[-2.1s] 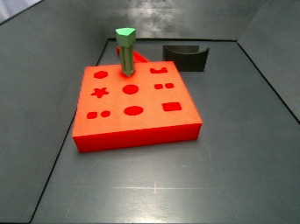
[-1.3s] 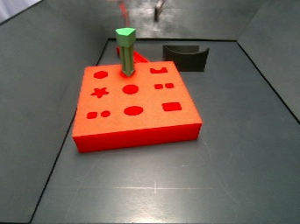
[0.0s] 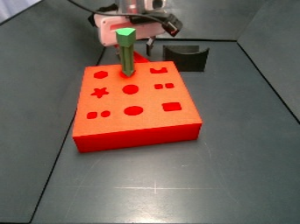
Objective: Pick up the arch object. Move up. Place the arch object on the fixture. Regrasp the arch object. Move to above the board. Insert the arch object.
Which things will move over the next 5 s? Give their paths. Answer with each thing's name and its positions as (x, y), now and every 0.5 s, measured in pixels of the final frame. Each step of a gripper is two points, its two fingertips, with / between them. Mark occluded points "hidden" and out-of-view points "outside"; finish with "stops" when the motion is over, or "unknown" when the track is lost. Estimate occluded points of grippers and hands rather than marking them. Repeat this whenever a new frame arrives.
red arch-shaped peg: (134, 58) (134, 58) (134, 58) (135, 51) (136, 39) (136, 23) (137, 7) (143, 1) (157, 3) (172, 4) (184, 2)
gripper: (148, 57)/(125, 63) (141, 59)/(131, 61) (141, 58)/(131, 61) (142, 54)/(132, 57) (142, 41)/(131, 44) (143, 27)/(131, 30) (142, 6)/(130, 9) (151, 0)/(137, 3) (167, 2)/(152, 3) (181, 3)/(166, 5) (191, 5)/(176, 7)

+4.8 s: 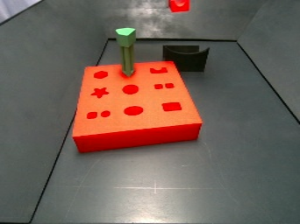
red arch-shaped peg: (179, 3) (191, 1) (189, 2) (189, 18) (188, 32) (187, 43) (187, 50) stops
gripper: (187, 5)/(172, 7) (198, 6)/(183, 7) (199, 6)/(184, 7) (196, 20)/(182, 20) (194, 44)/(181, 44) (194, 51)/(182, 51) (204, 48)/(175, 48) (208, 28)/(178, 28) (216, 7)/(183, 6) outside outside

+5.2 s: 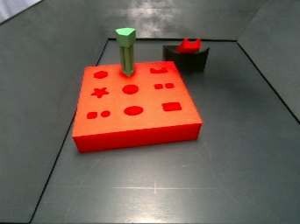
red arch-shaped peg: (187, 50) (187, 50) (187, 50) (187, 50) (187, 50) (187, 50) (187, 50) (187, 49) (192, 27) (194, 6) hidden
gripper: outside outside outside outside outside (212, 8)/(179, 8) (207, 35)/(177, 36) (197, 47)/(184, 48) (201, 27)/(187, 27) (204, 2)/(189, 2) outside

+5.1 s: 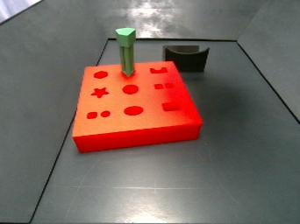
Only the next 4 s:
red arch-shaped peg: hidden hidden (154, 1) (147, 3) (162, 10) (176, 24) (169, 35) (164, 41) (161, 46)
gripper: outside outside outside outside outside (190, 3)/(170, 2) (181, 18)/(163, 18) (175, 24)/(159, 24) (171, 33)/(155, 34)

